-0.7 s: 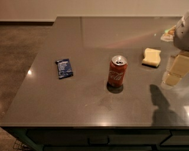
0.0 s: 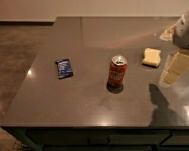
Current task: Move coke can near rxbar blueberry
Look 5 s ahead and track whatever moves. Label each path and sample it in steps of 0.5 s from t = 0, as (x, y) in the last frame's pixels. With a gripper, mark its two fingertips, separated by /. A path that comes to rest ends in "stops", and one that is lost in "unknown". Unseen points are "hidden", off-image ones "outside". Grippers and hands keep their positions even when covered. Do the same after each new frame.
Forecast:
red coke can: (117, 71) (117, 71) (117, 71) (117, 71) (117, 71) (117, 71) (115, 68) (109, 64) (98, 61) (87, 63) (82, 65)
robot gripper with yellow fingers: (163, 85)/(161, 37) (149, 83)/(152, 39) (136, 82)/(143, 41) (123, 82)/(132, 44) (117, 81)/(125, 48) (114, 77)/(120, 55) (111, 72)/(116, 56) (105, 67)/(110, 51) (93, 64)/(98, 48) (82, 66)/(87, 50) (76, 69)/(82, 53)

